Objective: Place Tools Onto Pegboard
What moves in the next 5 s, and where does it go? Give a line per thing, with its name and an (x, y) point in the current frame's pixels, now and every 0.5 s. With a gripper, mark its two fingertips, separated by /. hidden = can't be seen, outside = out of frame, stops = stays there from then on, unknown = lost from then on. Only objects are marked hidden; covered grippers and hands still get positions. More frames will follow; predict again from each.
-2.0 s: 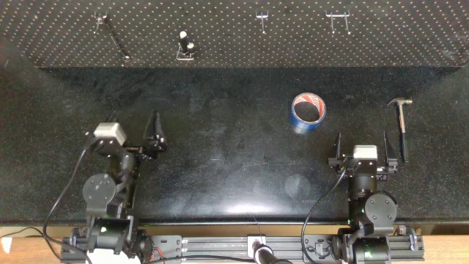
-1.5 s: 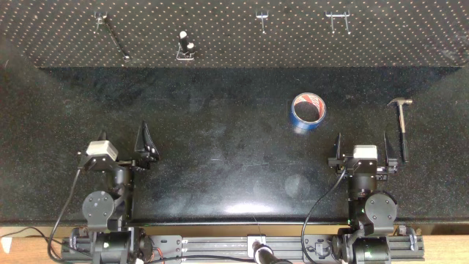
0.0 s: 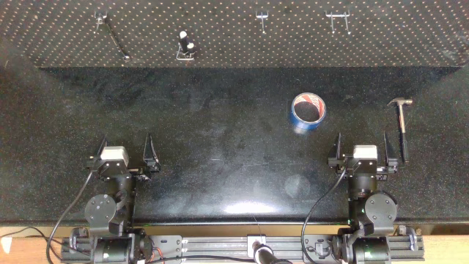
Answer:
blue tape roll: (308, 111) (308, 111) (308, 111) (308, 111) (308, 111) (308, 111) (308, 111) (307, 114) (305, 112) (305, 88) (301, 56)
right gripper: (339, 132)/(385, 131) (333, 131)/(377, 134) (327, 130)/(369, 137) (318, 127)/(359, 135) (300, 115)/(339, 117) (282, 113)/(318, 105) (285, 115)/(314, 108) (290, 115)/(305, 111) (290, 110)/(296, 108) (290, 87)/(296, 86) (285, 59)/(291, 57)

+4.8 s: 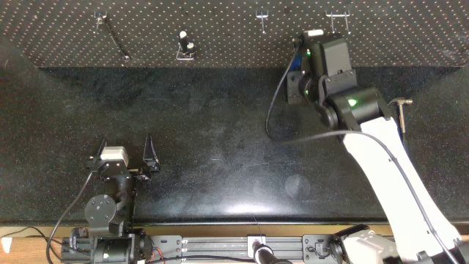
blue tape roll: (309, 63) (291, 46) (273, 29) (266, 23) (266, 23) (264, 27) (262, 30) stops
right gripper: (292, 65)/(298, 63) (274, 51)/(279, 49) (255, 37)/(260, 35) (247, 32)/(252, 29) (247, 32)/(252, 29) (244, 34)/(256, 30) (241, 40)/(269, 33) (245, 54)/(282, 45) (292, 92)/(332, 87) (333, 109)/(374, 111) (355, 120)/(394, 124)

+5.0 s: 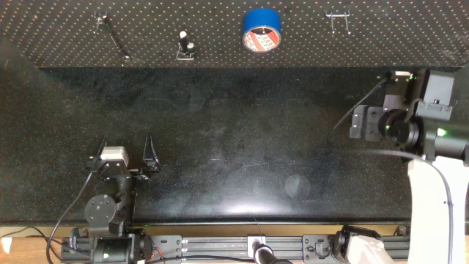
right gripper: (355, 120)/(394, 124) (381, 130)/(416, 135) (383, 135)/(416, 133) (383, 135)/(416, 133) (383, 136)/(416, 133) (386, 135)/(414, 133) (391, 135)/(411, 133) (396, 135)/(407, 133) (400, 134)/(405, 133) stops

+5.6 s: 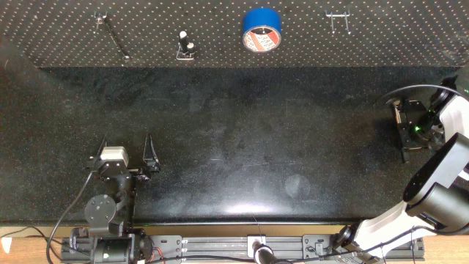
claw hammer with black handle: (401, 128) (404, 93) (386, 62) (346, 43) (340, 42) (337, 42) (336, 39) (335, 35) stops
right gripper: (399, 134)/(405, 133) (399, 103)/(405, 103) (381, 74)/(386, 75) (342, 54)/(348, 55) (336, 52)/(342, 52) (334, 51)/(340, 51) (329, 54)/(349, 55) (328, 73)/(362, 72) (329, 100)/(372, 95) (331, 114)/(375, 111) (330, 126)/(372, 126)

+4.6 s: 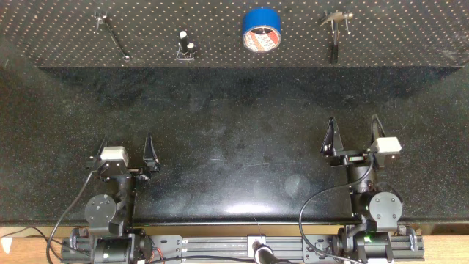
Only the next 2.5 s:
right gripper: (331, 117)/(375, 114) (330, 128)/(371, 129) (330, 129)/(372, 130) stops

